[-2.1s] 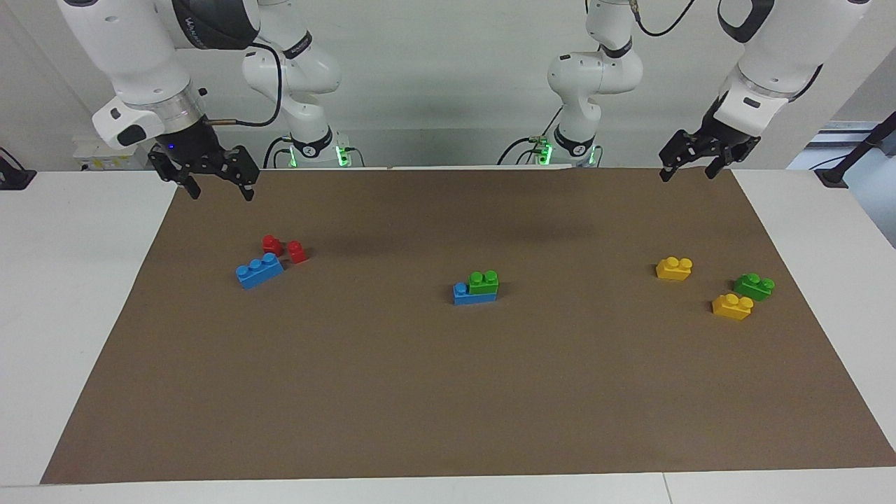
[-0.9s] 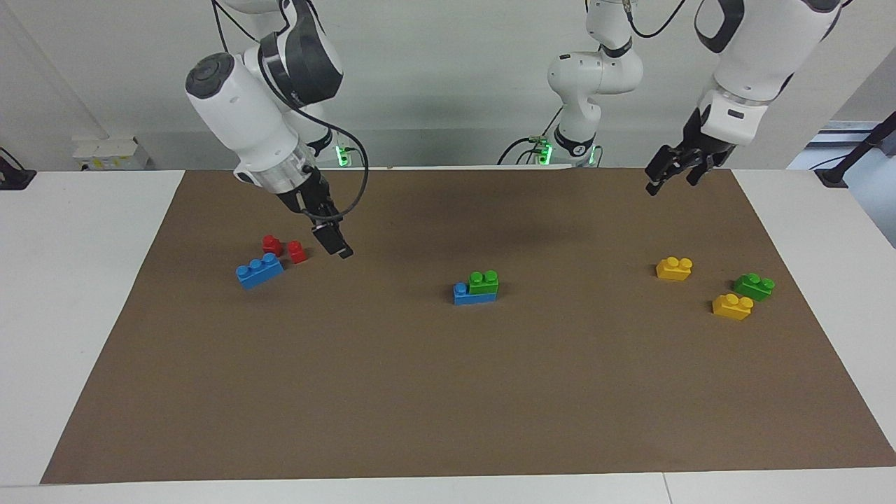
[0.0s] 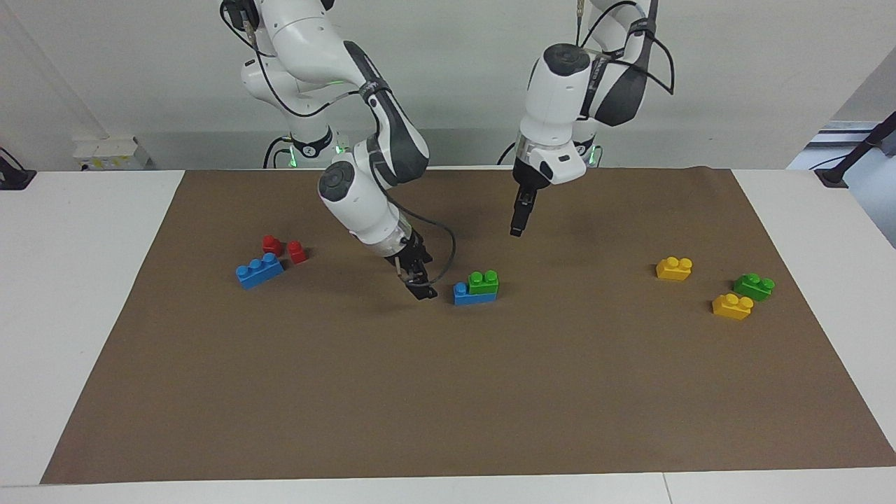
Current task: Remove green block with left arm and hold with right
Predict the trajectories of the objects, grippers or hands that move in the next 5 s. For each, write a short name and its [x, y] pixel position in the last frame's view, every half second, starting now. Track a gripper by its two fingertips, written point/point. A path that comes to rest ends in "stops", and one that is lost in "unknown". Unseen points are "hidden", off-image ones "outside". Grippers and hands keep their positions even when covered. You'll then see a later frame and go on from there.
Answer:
green block: [483, 283] [483, 283] [483, 283] [482, 280] [483, 281] [488, 281] [508, 270] [605, 278] [650, 286] [689, 335] [687, 340]
long blue block: [475, 294] [475, 294] [475, 294] [473, 291] [472, 291] [473, 291] [473, 291] [407, 315] [342, 328] [269, 320] [275, 318]
robot's left gripper: [516, 236]/[522, 208] [508, 273]/[494, 243] [502, 297]/[487, 268] [499, 303]/[484, 274] [491, 296]/[487, 287] [494, 297]/[490, 288] [525, 282]/[521, 273] [616, 292]/[611, 282] [695, 316]/[690, 306] [697, 349]/[692, 340] [696, 353]/[692, 345]
robot's right gripper: [430, 264]/[435, 296] [450, 270]/[456, 300] [464, 277]/[470, 300] [465, 287]/[468, 299] [466, 291]/[468, 302] [466, 291]/[468, 302] [465, 291]/[468, 303] [398, 319]/[404, 330] [262, 335]/[269, 345] [261, 325]/[264, 336] [269, 320]/[271, 332]

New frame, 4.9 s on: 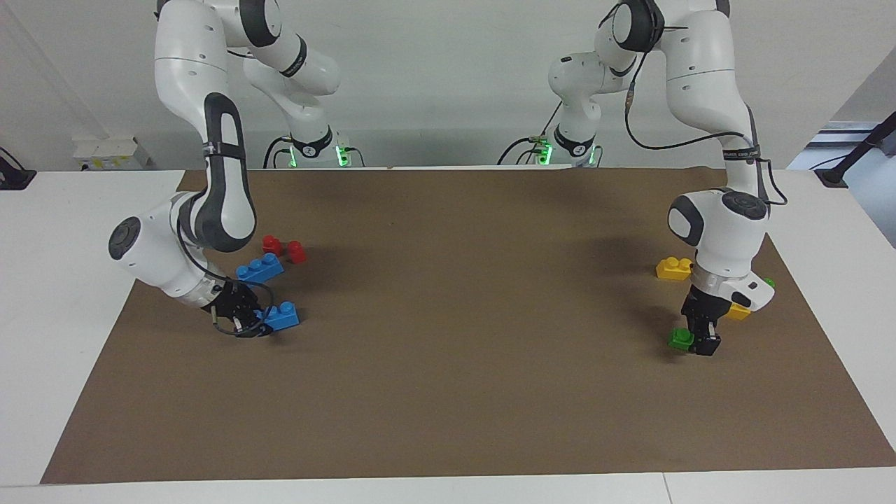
robot's left gripper: [696, 354]/[692, 345] [695, 355]/[690, 340] [693, 357]/[686, 328] [709, 334]/[709, 303] [723, 292]/[738, 266] [716, 229]/[754, 215] [692, 185]/[736, 179] [681, 182]/[725, 177] [675, 184]/[719, 180] [681, 190]/[726, 185] [680, 189]/[725, 185]
robot's right gripper: [268, 321]/[270, 332] [269, 317]/[272, 334] [252, 312]/[260, 342] [228, 298]/[252, 319] [183, 220]/[227, 227] [192, 193]/[244, 194] [198, 208]/[249, 209] [194, 208]/[247, 208] [181, 207]/[234, 209] [186, 204]/[238, 207] [195, 197]/[246, 199]

